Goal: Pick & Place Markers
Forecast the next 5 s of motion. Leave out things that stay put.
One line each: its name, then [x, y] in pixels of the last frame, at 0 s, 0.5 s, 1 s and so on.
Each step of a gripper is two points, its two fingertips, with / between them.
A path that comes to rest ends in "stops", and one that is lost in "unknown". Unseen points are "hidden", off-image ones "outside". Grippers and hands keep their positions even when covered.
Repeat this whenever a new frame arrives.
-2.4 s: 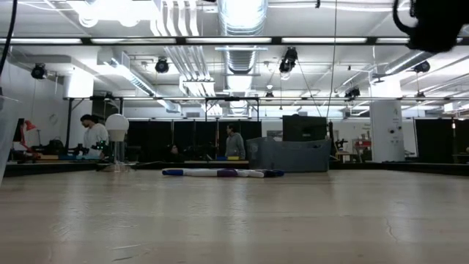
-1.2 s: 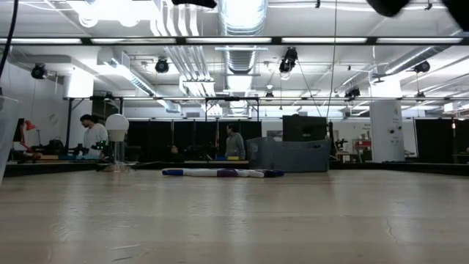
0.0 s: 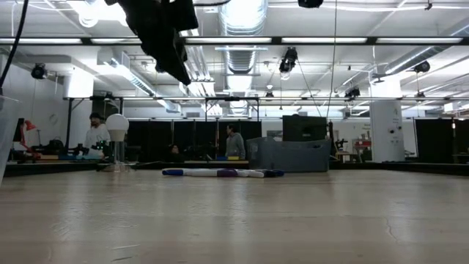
blue-capped white marker: [188, 172] [188, 172] [188, 172] [188, 172] [188, 172] [180, 165] [177, 137] [175, 86] [178, 21] [188, 11] [201, 15]
robot's left gripper: [188, 82]/[184, 77] [183, 124]/[184, 119] [174, 164]/[175, 163] [174, 173]/[175, 172] [175, 174]/[175, 174] [171, 164]/[171, 163] [165, 140]/[165, 139] [168, 88]/[168, 86] [174, 29]/[174, 26] outside outside

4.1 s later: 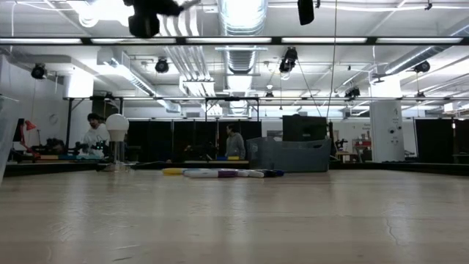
blue-capped white marker: [179, 8] [191, 12] [203, 15] [229, 42] [261, 92] [270, 126] hidden hidden hidden hidden hidden
robot's left gripper: [177, 13]/[177, 10] outside outside [228, 49]/[228, 47] [266, 93]/[267, 91] [267, 128]/[269, 126] [265, 115]/[271, 107] [253, 59]/[258, 49] [222, 10]/outside outside outside
robot's right gripper: outside outside outside outside outside outside outside [270, 1]/[272, 6] [269, 53]/[272, 56] [258, 108]/[261, 111] [265, 137]/[273, 140]

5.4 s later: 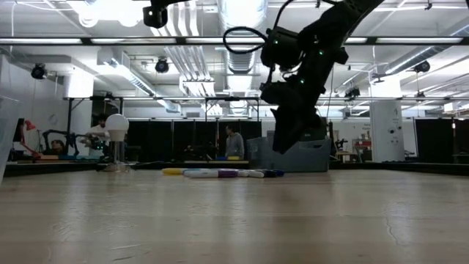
blue-capped white marker: [262, 173] [262, 173] [262, 173] [258, 172] [249, 166] [239, 145] [259, 128] [281, 139] hidden hidden hidden
black-capped white marker: [256, 174] [256, 174] [256, 174] [251, 174] [244, 174] stops
robot's left gripper: outside outside outside outside outside outside outside [193, 9]/outside [194, 16]/[196, 3] [189, 75]/[194, 65] [185, 122]/[189, 119]
robot's right gripper: [274, 149]/[279, 150] [273, 159]/[278, 160] [274, 164]/[278, 166] [267, 179]/[271, 180] [262, 174]/[263, 174] [246, 145]/[246, 145] [270, 122]/[270, 122] [292, 138]/[292, 138] [287, 135]/[294, 138] [274, 80]/[280, 87] [275, 50]/[279, 56]

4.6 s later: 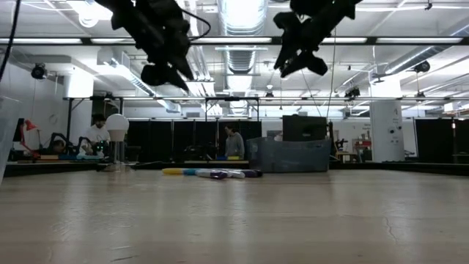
yellow-capped white marker: [184, 172] [184, 172] [184, 172] [192, 158] [206, 135] [227, 111] [267, 87] hidden hidden hidden hidden
robot's left gripper: [188, 86]/[193, 78] [183, 131]/[187, 128] [179, 161]/[183, 159] [177, 172]/[180, 172] [179, 169]/[180, 169] [229, 105]/[230, 104] [268, 92]/[269, 91] [271, 134]/[273, 132] [264, 114]/[269, 107] [212, 108]/[217, 102] [193, 140]/[199, 135]
robot's right gripper: [274, 71]/[280, 78] [276, 48]/[280, 54] [275, 46]/[279, 52] [274, 45]/[276, 49] [274, 46]/[276, 50] [269, 38]/[271, 42] [271, 12]/[272, 16] [271, 8]/[273, 12] [271, 9]/[273, 12] stops

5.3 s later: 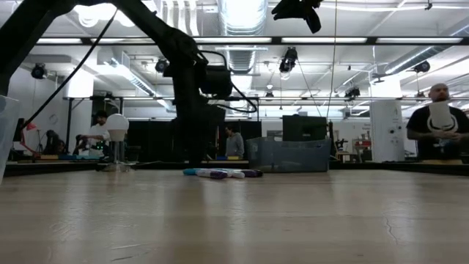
teal-capped white marker: [204, 172] [204, 172] [204, 172] [202, 172] [232, 135] [256, 106] hidden hidden hidden hidden hidden
robot's left gripper: [194, 161]/[199, 160] [183, 162]/[188, 163] [195, 164]/[201, 163] [190, 173]/[195, 173] [200, 164]/[201, 163] [260, 98]/[261, 96] [267, 120]/[269, 119] [262, 121]/[268, 115] [252, 96]/[256, 87] [226, 120]/[231, 114] [216, 152]/[221, 149]
robot's right gripper: [271, 13]/[272, 16] [271, 13]/[272, 16] [270, 16]/[271, 19] [270, 16]/[271, 19] [270, 16]/[271, 19] [269, 15]/[270, 18] [271, 1]/[272, 4] [271, 1]/[272, 4] outside stops

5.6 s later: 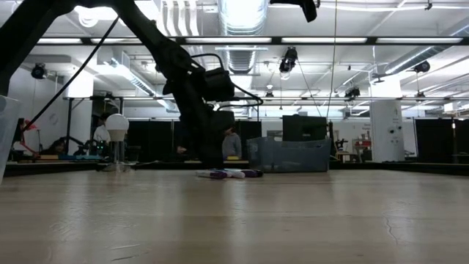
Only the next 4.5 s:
dark purple-capped white marker: [235, 172] [238, 159] [251, 94] [268, 97] hidden hidden hidden hidden hidden hidden
robot's left gripper: [215, 172]/[220, 170] [219, 170]/[219, 170] [242, 90]/[243, 89] [264, 85]/[264, 85] [266, 118]/[266, 117] [250, 80]/[251, 79] [218, 21]/[218, 21] outside outside outside
robot's right gripper: outside outside/[269, 0] outside outside/[269, 0] outside/[269, 1] [264, 14]/[266, 17] [243, 38]/[245, 42] [239, 87]/[242, 90] [254, 141]/[257, 143] [255, 165]/[258, 166]

